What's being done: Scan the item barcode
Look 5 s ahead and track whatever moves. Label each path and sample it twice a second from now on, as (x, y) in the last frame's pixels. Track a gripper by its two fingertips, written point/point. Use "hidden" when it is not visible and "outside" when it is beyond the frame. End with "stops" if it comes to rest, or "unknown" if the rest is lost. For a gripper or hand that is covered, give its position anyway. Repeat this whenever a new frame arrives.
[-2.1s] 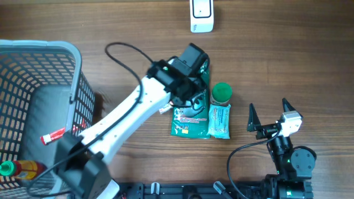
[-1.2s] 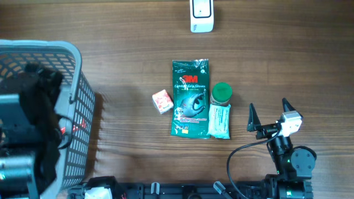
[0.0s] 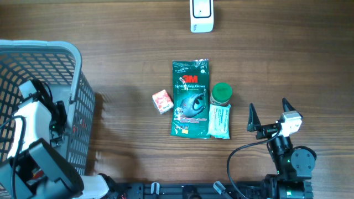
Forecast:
red stick packet: (64, 132) (64, 132) (31, 108) (36, 66) (100, 70) (176, 85) (173, 87) stops
robot's left gripper: (67, 141)/(61, 116) (66, 133)/(66, 132) (32, 108)/(32, 108) (22, 62)/(22, 62) (152, 56)/(152, 56) (176, 82)/(177, 82) (159, 83)/(174, 74) (107, 55)/(135, 39) (15, 100)/(48, 68) outside/(28, 64) outside

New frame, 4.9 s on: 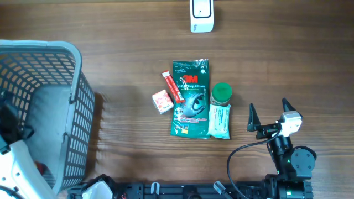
red sauce bottle with yellow label and green cap: (23, 169) (23, 169) (23, 169) (23, 169) (23, 168) (23, 167) (29, 149) (39, 133) stops
robot's left gripper: outside (1, 176)/(4, 142) (9, 174)/(8, 142) (12, 180)/(13, 148) (6, 188)/(2, 157) (12, 175)/(11, 162) (20, 153)/(20, 141) (31, 134)/(33, 123) (33, 131)/(37, 119) (31, 140)/(41, 111) (29, 135)/(39, 105)

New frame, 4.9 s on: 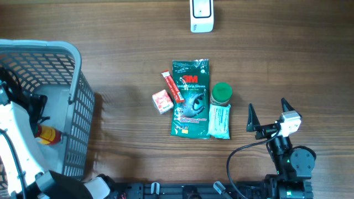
red sauce bottle with yellow label and green cap: (40, 133) (42, 128) (41, 131) (36, 130) (29, 124) (26, 123) (24, 124) (18, 130) (21, 130) (20, 134) (19, 136)
robot's left gripper: (28, 138)/(38, 108) (33, 130)/(44, 100) (31, 141)/(41, 111) (43, 134)/(46, 123) (24, 117)/(26, 106) (9, 136)/(16, 102) (14, 140)/(21, 111) (17, 133)/(19, 123) (5, 142)/(18, 111) (2, 156)/(6, 125) outside/(5, 119)

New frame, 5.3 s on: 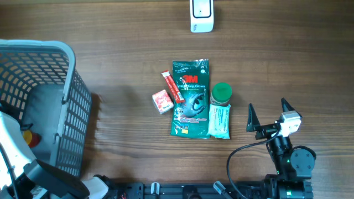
red sauce bottle with yellow label and green cap: (19, 136) (15, 106) (22, 76) (90, 81) (138, 104) (148, 112) (151, 114) (162, 110) (164, 108) hidden hidden
robot's left gripper: (0, 143)/(4, 126) outside outside (81, 82)/(87, 76) (134, 92)/(146, 87) (140, 101)/(152, 98) (138, 109)/(150, 105) (147, 99)/(158, 92) (158, 96)/(173, 93) (146, 96)/(167, 94) (141, 44)/(176, 36)

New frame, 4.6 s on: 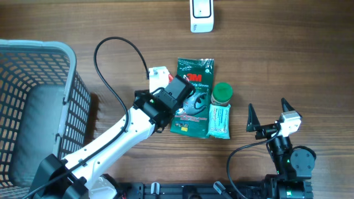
robot's left gripper: (144, 95)/(172, 92) (133, 20)/(171, 11) outside (27, 36)/(88, 45) (10, 92)/(79, 104) outside/(60, 118) (7, 147)/(76, 149) (25, 148)/(90, 155) (29, 145)/(92, 152) stops
robot's right gripper: (251, 104)/(280, 99) (251, 104)/(280, 99) (250, 104)/(280, 99) (250, 104)/(278, 100) (247, 106)/(244, 112) (239, 110)/(241, 115) (249, 97)/(262, 118) (242, 91)/(255, 117) (227, 86)/(234, 113) (218, 82)/(224, 106) (221, 87)/(230, 101)

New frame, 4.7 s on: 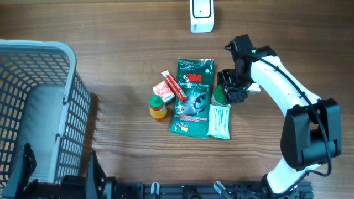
small jar with green lid: (222, 95) (231, 93) (241, 92) (247, 91) stops
robot's left gripper: (27, 145)/(91, 152) (27, 145)/(91, 152) (27, 145)/(91, 152) (35, 138)/(95, 145) (83, 132)/(121, 140) (92, 141)/(127, 150) stops
robot's right gripper: (220, 87)/(224, 103) (234, 84)/(249, 94) (235, 81)/(260, 92) (264, 74)/(292, 94) (262, 54)/(289, 75) (255, 62)/(280, 82) (248, 80)/(275, 99) (258, 71)/(284, 92) (255, 61)/(282, 78) (247, 65)/(275, 76) (239, 77)/(265, 87)

